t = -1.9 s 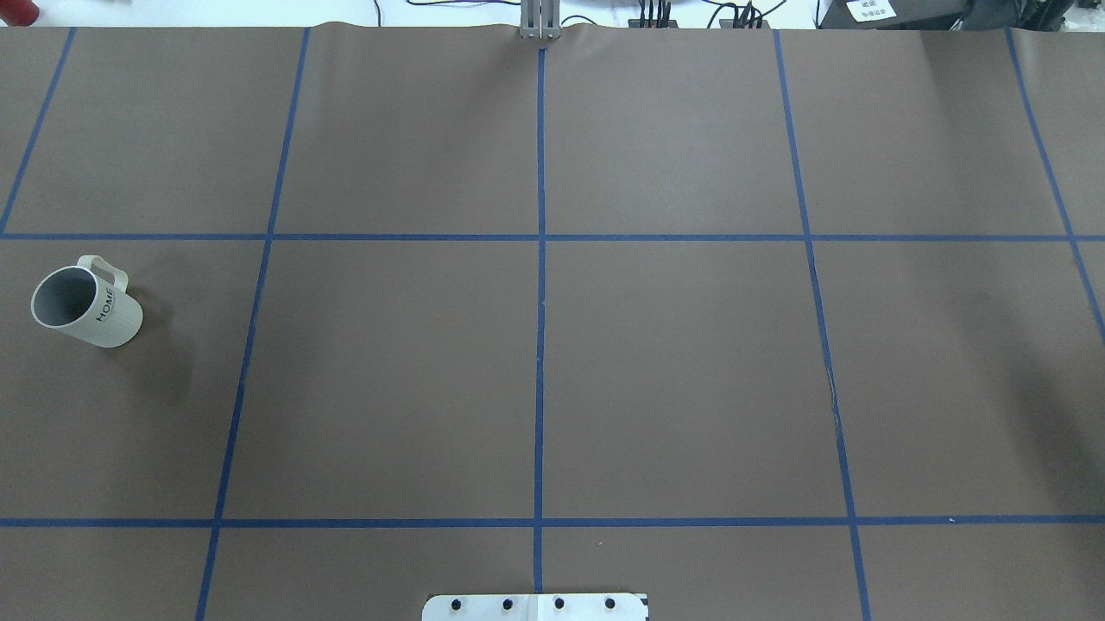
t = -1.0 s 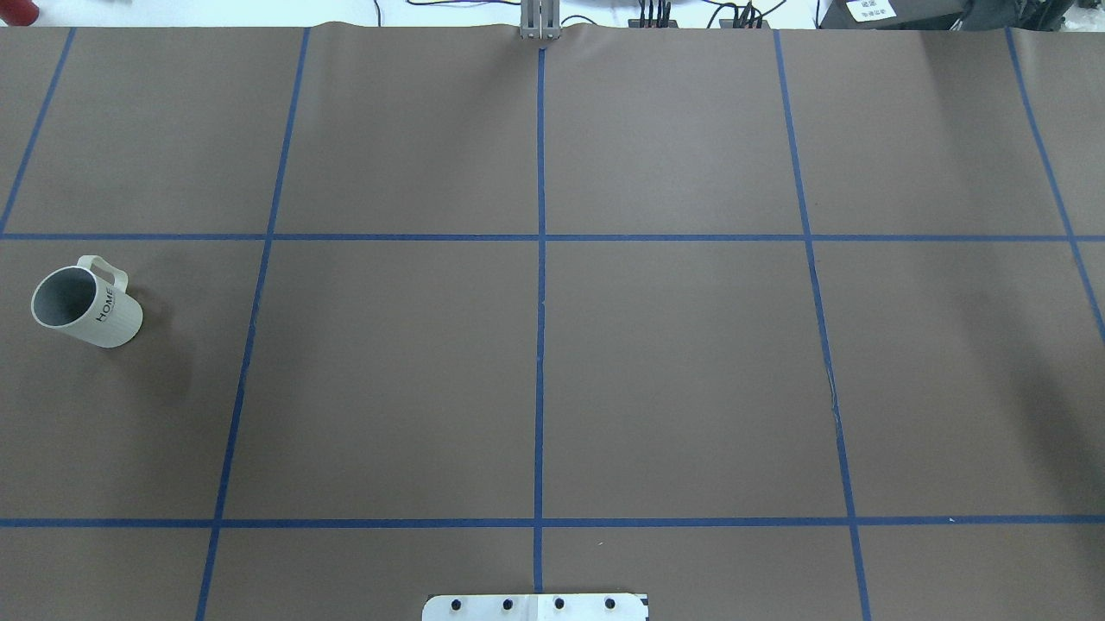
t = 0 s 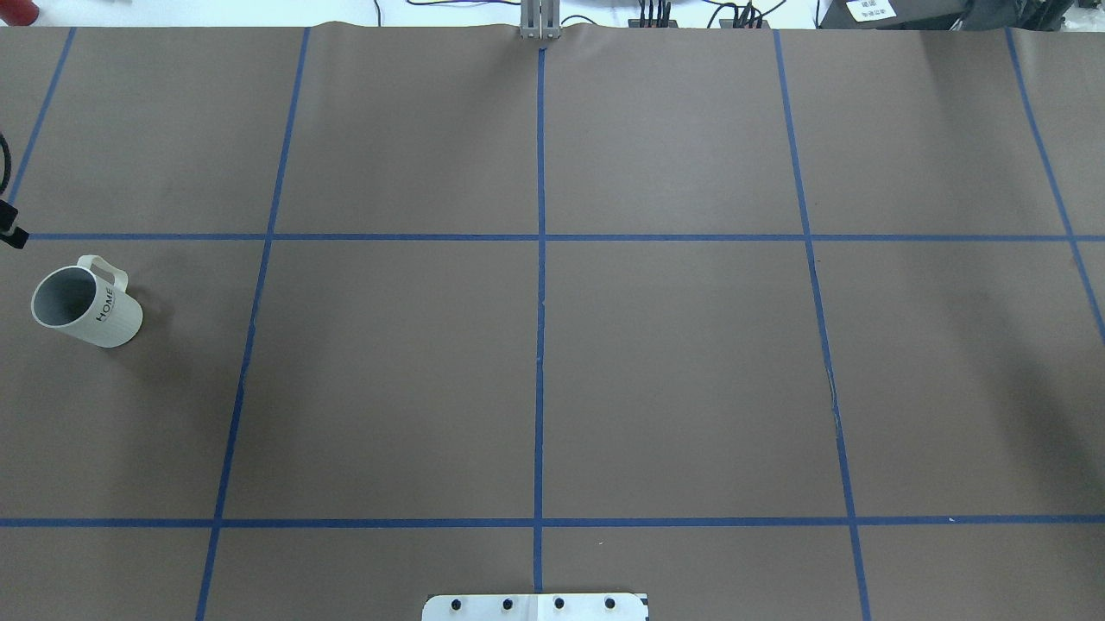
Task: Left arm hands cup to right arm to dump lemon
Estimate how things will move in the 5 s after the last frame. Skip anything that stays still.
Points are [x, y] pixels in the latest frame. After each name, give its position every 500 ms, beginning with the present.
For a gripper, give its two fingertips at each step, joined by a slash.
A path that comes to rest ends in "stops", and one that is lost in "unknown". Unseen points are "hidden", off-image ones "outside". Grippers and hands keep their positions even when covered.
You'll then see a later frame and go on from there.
white mug: [88, 304] [88, 304] [88, 304] [89, 304] [90, 304] [125, 283] [214, 223] [344, 206] [476, 192] [553, 179] [608, 168]
robot's left gripper: outside/[22, 241] outside/[43, 273] outside/[59, 296] [14, 296]/[67, 305] [40, 301]/[57, 303] [81, 280]/[83, 280] [166, 218]/[169, 218] [298, 214]/[301, 213] [438, 201]/[441, 200] [531, 186]/[533, 185] [574, 175]/[576, 174]
robot's right gripper: outside outside outside [1103, 267]/outside [1093, 276]/outside [1084, 260]/outside [1071, 223]/outside [1056, 201]/outside [1026, 178]/[1074, 141] [972, 163]/[1018, 133] [890, 164]/[938, 136]

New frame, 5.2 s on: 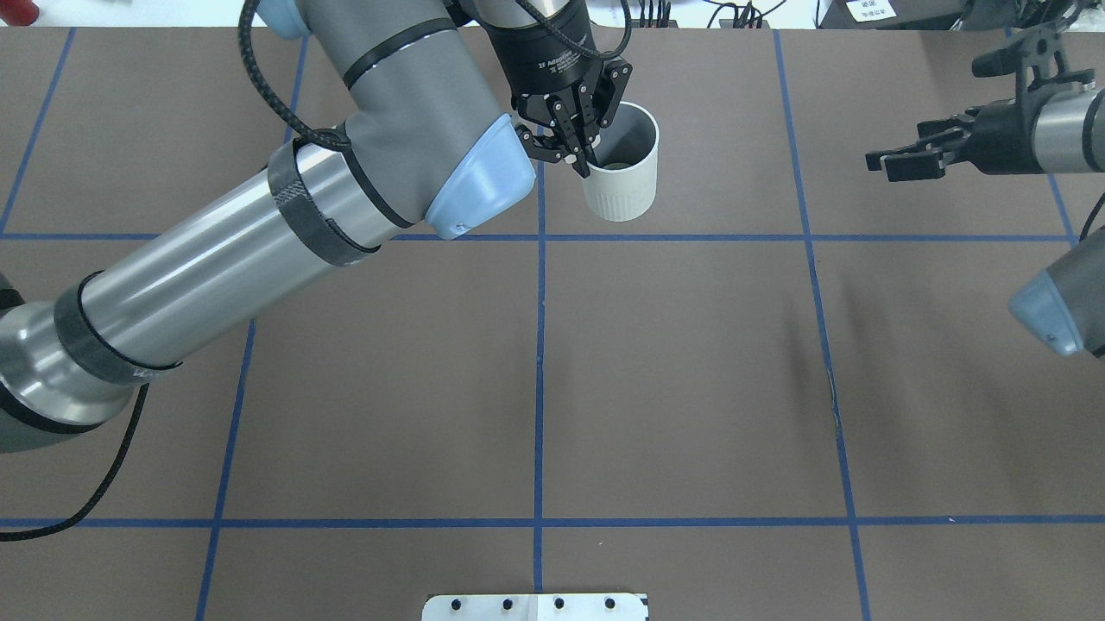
white mug: [618, 162] [641, 148] [639, 143] [621, 135] [607, 132] [597, 136] [596, 151] [597, 165] [600, 177] [604, 191] [607, 197]
robot's left gripper: [584, 171]/[587, 169] [612, 157]/[614, 155] [613, 153]/[615, 151] [595, 143]/[597, 141] [575, 137]/[578, 135] [571, 146]/[573, 144] [568, 163]/[570, 161] [569, 173]/[572, 171] [573, 182]/[575, 180] [576, 198]/[578, 196] [578, 204]/[580, 202]
robot's right gripper: [868, 162]/[915, 134] [770, 180]/[818, 148] [682, 217]/[736, 186] [632, 232]/[691, 203] [597, 237]/[659, 209] [588, 237]/[652, 210] [570, 232]/[637, 203] [564, 233]/[632, 203] stops

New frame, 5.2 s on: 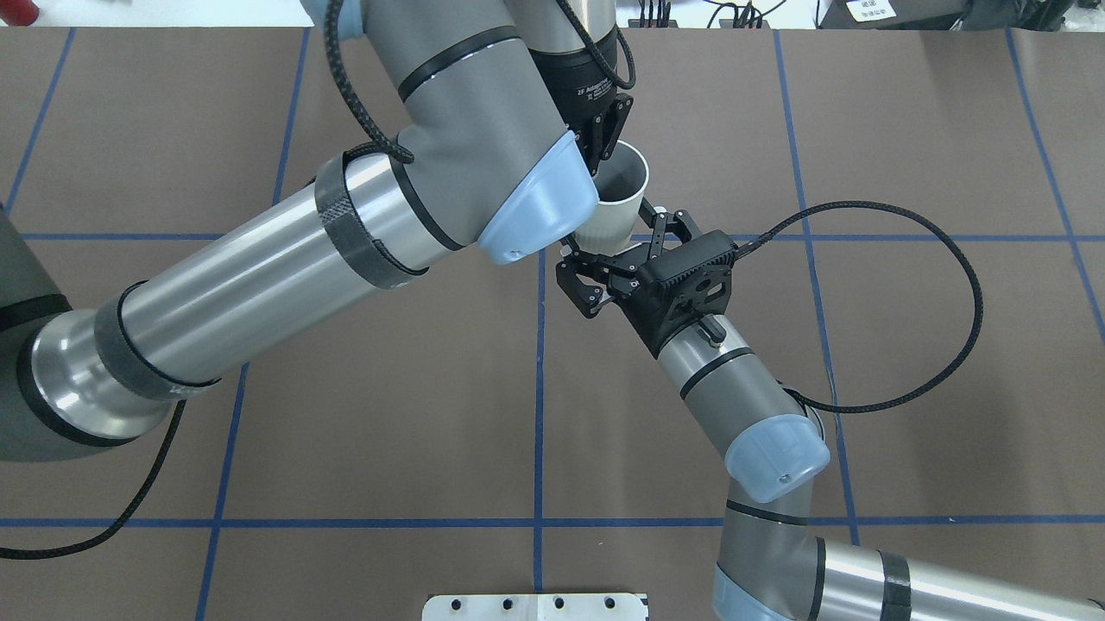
white mug: [608, 198] [611, 202] [611, 204] [618, 203] [681, 186] [778, 163] [924, 150] [1052, 195] hidden hidden hidden
robot's left gripper: [580, 205]/[582, 203] [583, 209]/[586, 207] [585, 213]/[588, 210] [571, 211]/[613, 176] [531, 164]/[600, 103] [518, 165]/[586, 105] [513, 177]/[579, 120] [511, 178]/[576, 122] [516, 190]/[581, 135] [522, 201]/[587, 147] [526, 202]/[591, 149]
robot's right gripper: [561, 229]/[630, 200] [561, 231]/[630, 201] [561, 228]/[625, 201] [563, 228]/[624, 202] [607, 229]/[666, 204] [722, 191]/[781, 171] [867, 168]/[924, 157] [1007, 208]/[1051, 206] outside outside outside

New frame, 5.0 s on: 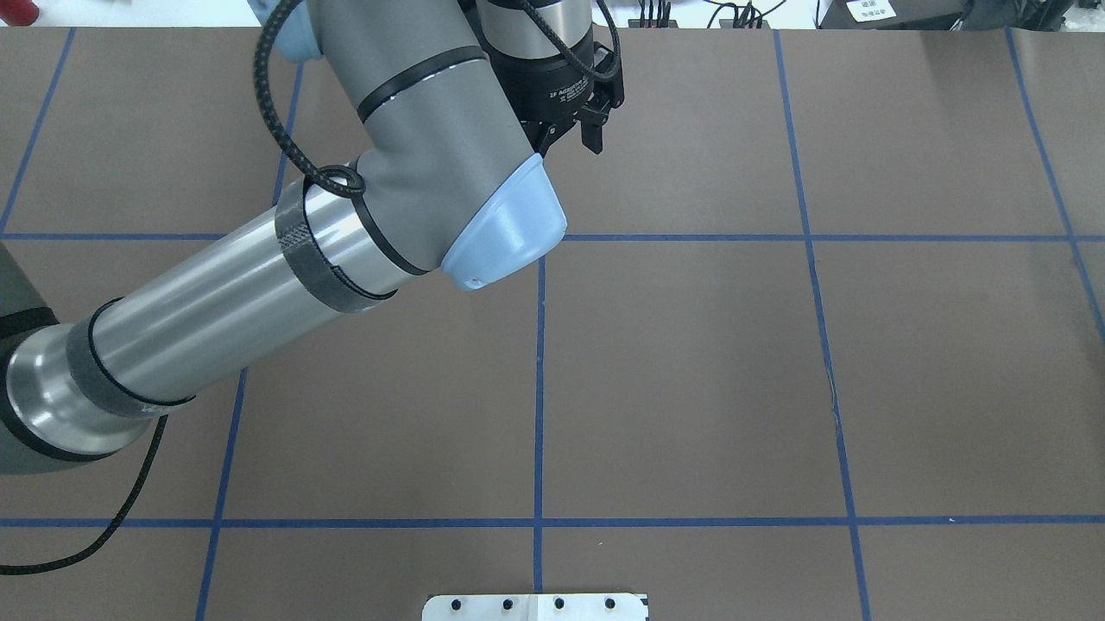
robot's left gripper: [526, 202]/[591, 148] [529, 197]/[595, 143] [535, 187]/[602, 132] [541, 168]/[612, 112] [550, 152]/[623, 95] [555, 138]/[631, 80] [555, 133]/[632, 75] [552, 128]/[629, 70] [547, 127]/[625, 73] [533, 119]/[613, 71] [545, 112]/[626, 63]
robot's right gripper: outside outside outside outside outside outside outside outside outside [1058, 73]/[1030, 122] [875, 104]/[890, 127]

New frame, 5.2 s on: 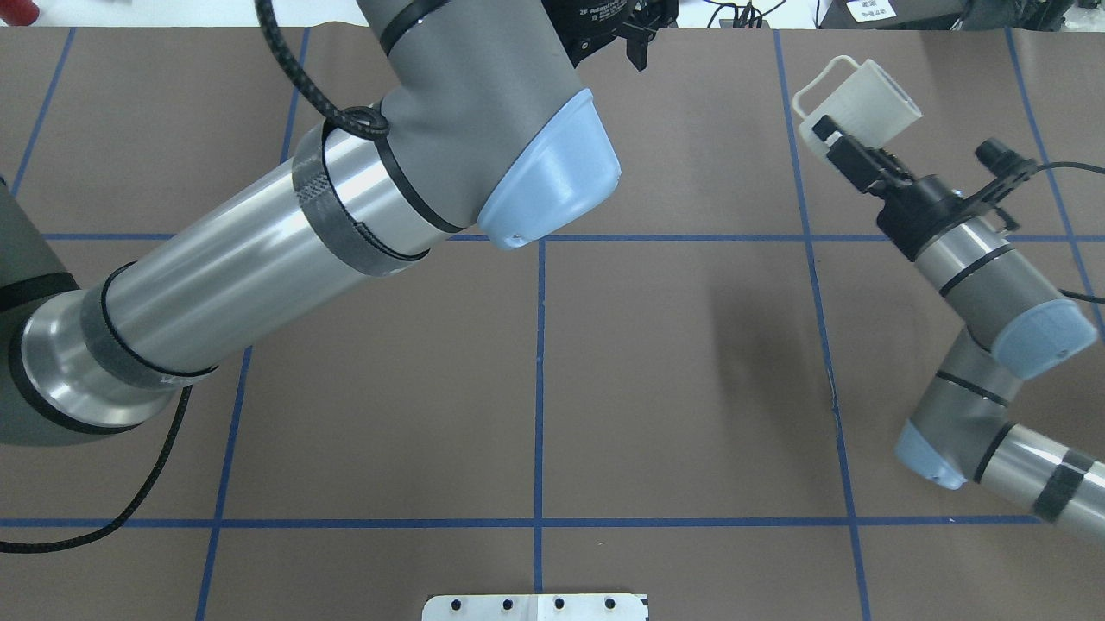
white mug: [858, 107] [756, 131] [666, 158] [631, 180] [629, 187] [630, 208] [623, 221] stops
robot's left gripper: [551, 115]/[633, 66] [557, 142]/[638, 95] [582, 164]/[664, 119] [588, 167]/[672, 134] [542, 189]/[623, 163] [543, 198]/[615, 175] [547, 206]/[605, 187] [551, 210]/[600, 193] [556, 218]/[600, 202] [560, 226]/[602, 211] [566, 226]/[597, 214]
robot's right gripper: [813, 122]/[842, 133] [669, 156]/[722, 151] [597, 187]/[660, 175] [584, 191]/[650, 176] [580, 201]/[646, 183] [577, 226]/[643, 208] [568, 240]/[636, 221] stops

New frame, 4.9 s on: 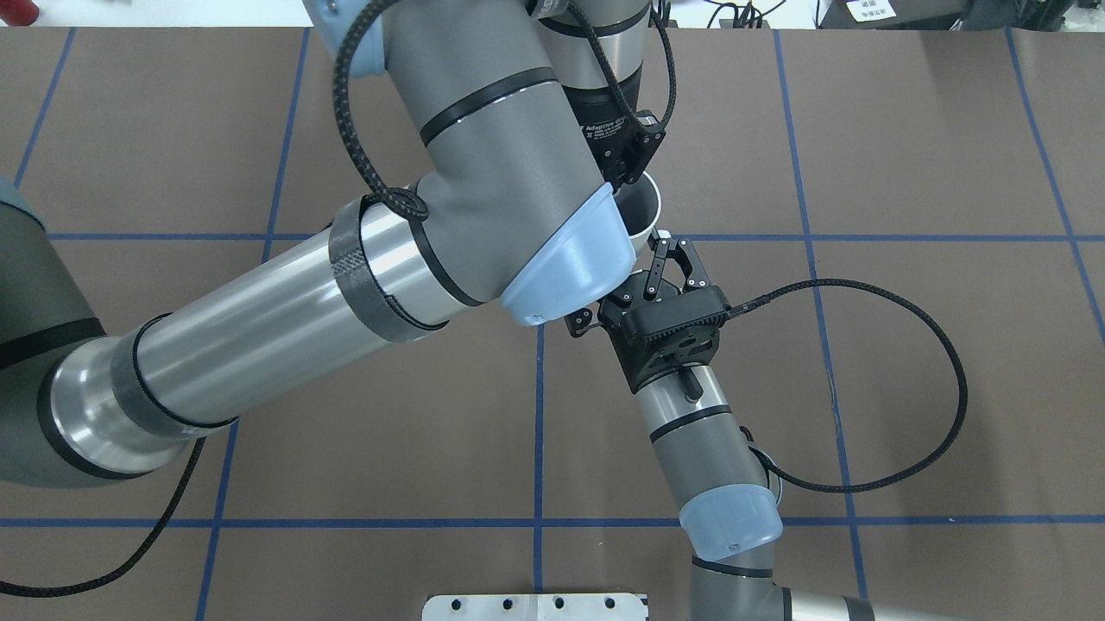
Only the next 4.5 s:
white mug: [620, 221] [623, 217] [627, 217] [633, 214] [556, 198] [417, 183] [284, 213] [193, 244] [138, 269] [100, 288]
robot's left gripper: [564, 226]/[599, 213] [571, 225]/[593, 217] [582, 222]/[585, 221] [590, 224]/[593, 223] [549, 185]/[552, 184] [373, 189]/[376, 189] [233, 217]/[236, 217] [143, 237]/[145, 238] [96, 271]/[98, 272] [58, 286]/[60, 286]
robot's right gripper: [568, 236]/[636, 216] [570, 232]/[638, 213] [570, 231]/[639, 212] [574, 252]/[649, 229] [591, 262]/[664, 240] [642, 219]/[708, 199] [726, 151]/[786, 130] [867, 95]/[927, 78] [982, 96]/[1040, 78] [1014, 128]/[1071, 107]

